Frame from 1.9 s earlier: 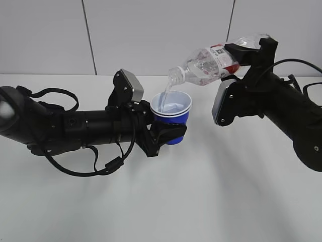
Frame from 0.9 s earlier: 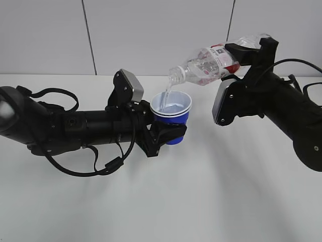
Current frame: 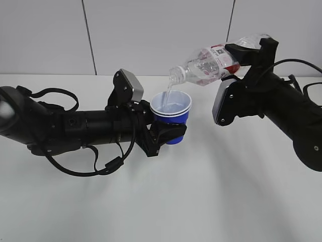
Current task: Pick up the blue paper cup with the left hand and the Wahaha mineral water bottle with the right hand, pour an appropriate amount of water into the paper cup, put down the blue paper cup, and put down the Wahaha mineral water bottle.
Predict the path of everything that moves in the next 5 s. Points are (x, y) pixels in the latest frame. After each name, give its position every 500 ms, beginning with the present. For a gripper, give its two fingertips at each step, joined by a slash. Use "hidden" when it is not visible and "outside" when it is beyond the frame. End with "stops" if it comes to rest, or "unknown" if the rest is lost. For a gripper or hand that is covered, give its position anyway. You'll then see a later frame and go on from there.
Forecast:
blue paper cup: (172, 117) (171, 116) (164, 112) (157, 108) (143, 105) (120, 102) (99, 97) (87, 96) (89, 110) (90, 121) (89, 126)
clear water bottle with red label: (222, 60) (225, 62) (230, 65) (236, 68) (242, 74) (250, 85) (255, 93) (256, 93) (255, 94) (253, 99) (250, 104)
robot's left gripper: (174, 116)/(184, 129) (174, 115)/(184, 127) (173, 114)/(183, 125) (164, 110)/(174, 120) (145, 99)/(156, 108) (116, 104)/(128, 111) (102, 98)/(115, 105) (89, 94)/(104, 99) (91, 114)/(105, 120) (90, 121)/(104, 126) (90, 128)/(103, 133)
robot's right gripper: (226, 68)/(231, 47) (227, 70)/(235, 49) (225, 70)/(239, 50) (226, 71)/(247, 58) (229, 84)/(250, 77) (236, 89)/(257, 84) (239, 101)/(261, 96) (239, 101)/(261, 96) (239, 101)/(261, 96) (236, 110)/(257, 105) (235, 111)/(255, 106)

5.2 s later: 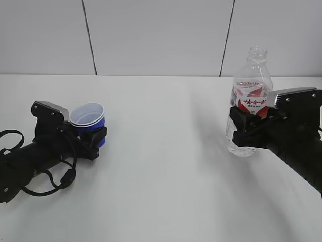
blue paper cup: (89, 126) (91, 122) (93, 120) stops
robot's left gripper: (90, 127)/(103, 133) (92, 125)/(105, 130) (92, 123)/(106, 128) (90, 128)/(107, 134) (89, 129)/(108, 136) (76, 136)/(96, 143) (56, 134)/(78, 142) (33, 109)/(55, 116) outside/(11, 72) outside outside

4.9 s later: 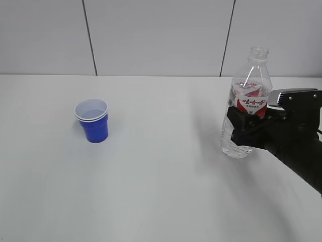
clear water bottle with red label: (247, 105) (247, 105) (247, 105) (246, 104) (234, 94) (221, 84) (215, 87) stops
robot's right gripper: (231, 112)/(251, 108) (231, 112)/(251, 108) (231, 111)/(251, 108) (231, 112)/(251, 108) (226, 86)/(246, 82) (210, 89)/(228, 85) (205, 95)/(222, 90) (204, 98)/(221, 93) stops

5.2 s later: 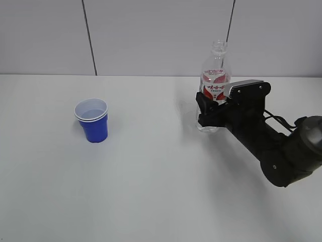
robot's right gripper: (202, 99)/(223, 93) (203, 102)/(227, 95) (203, 106)/(227, 99) (208, 107)/(232, 100) (220, 109)/(246, 101) (237, 98)/(267, 91) (266, 80)/(301, 71) outside outside outside outside

